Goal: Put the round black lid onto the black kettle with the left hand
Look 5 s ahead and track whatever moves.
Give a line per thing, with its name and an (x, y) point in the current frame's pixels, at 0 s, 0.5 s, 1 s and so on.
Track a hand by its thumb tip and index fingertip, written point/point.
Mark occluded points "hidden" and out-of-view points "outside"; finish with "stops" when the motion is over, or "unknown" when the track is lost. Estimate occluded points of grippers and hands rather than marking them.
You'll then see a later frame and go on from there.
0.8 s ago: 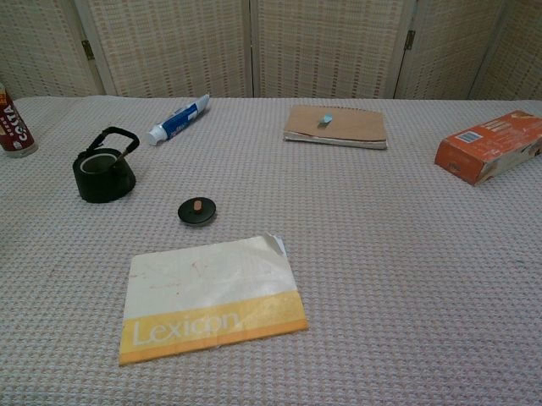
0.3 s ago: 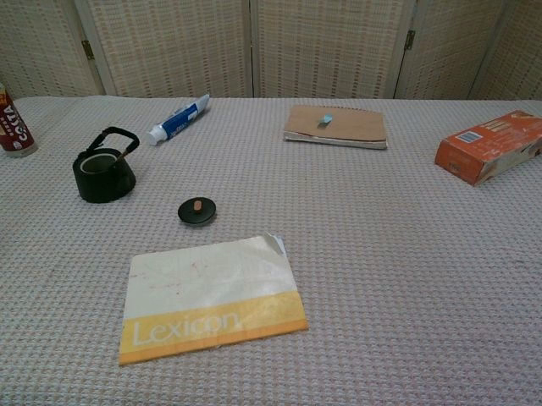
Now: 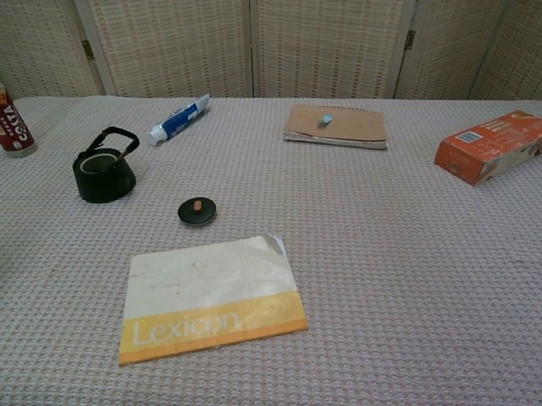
round black lid: (197, 211) (197, 211) (197, 211) (197, 211) (197, 211) (195, 212) (177, 193) (123, 153) (103, 150) (96, 156) (97, 161)
left robot hand: outside (68, 215)/(119, 158) (164, 215)/(209, 174) (182, 222)/(222, 186) (182, 227)/(217, 198) (186, 227)/(214, 204) (169, 210)/(196, 184) (110, 168)/(143, 145) (91, 164)/(122, 141) (86, 168)/(114, 146) (87, 169)/(123, 133)

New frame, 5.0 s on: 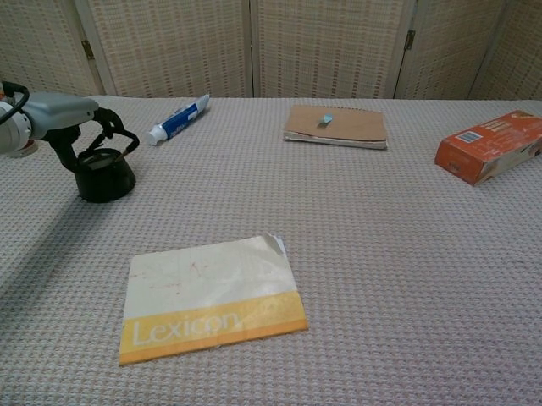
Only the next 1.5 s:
left robot hand: (87, 169)/(123, 133) (68, 181)/(105, 141) (65, 195)/(100, 152) (55, 179)/(86, 137)

